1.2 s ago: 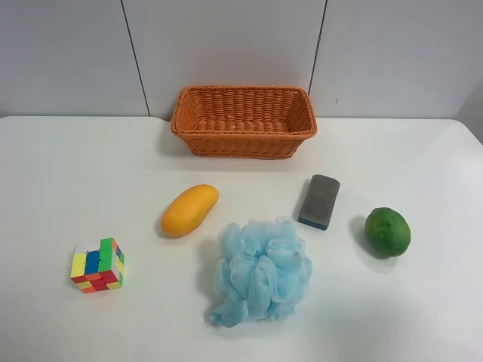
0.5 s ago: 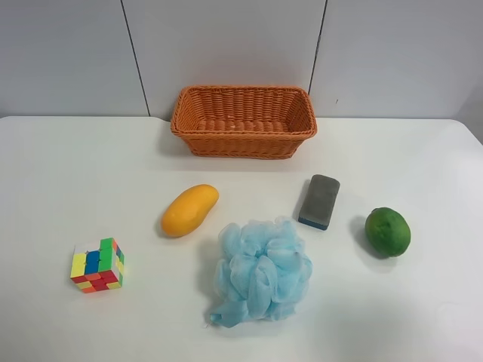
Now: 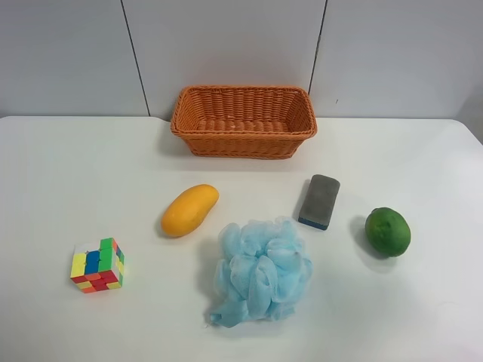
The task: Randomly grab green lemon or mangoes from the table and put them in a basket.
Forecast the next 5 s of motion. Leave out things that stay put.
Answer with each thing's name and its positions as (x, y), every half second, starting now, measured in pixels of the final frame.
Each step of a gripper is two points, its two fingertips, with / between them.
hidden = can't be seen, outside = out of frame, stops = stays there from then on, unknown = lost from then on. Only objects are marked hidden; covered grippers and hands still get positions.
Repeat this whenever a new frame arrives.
green lemon: (388, 232) (388, 232) (388, 232) (388, 232) (388, 232) (389, 232) (378, 162) (358, 58) (278, 94) (259, 109) (254, 118)
black robot gripper: outside outside outside (411, 218)/(450, 208) (374, 239)/(419, 227) (369, 242)/(409, 229) (359, 169)/(396, 157) (338, 62)/(376, 52) (263, 98)/(291, 91) (246, 113)/(272, 106) (239, 118)/(267, 110)

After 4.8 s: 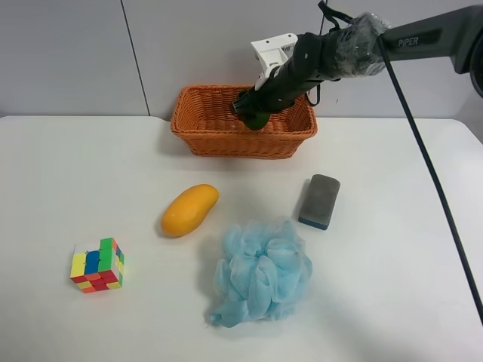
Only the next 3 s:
green lemon: (254, 115) (253, 123) (264, 121) (259, 122) (261, 122) stops
black robot gripper: (241, 119)/(267, 112) (236, 117)/(268, 108) (241, 69)/(264, 63) outside outside outside outside

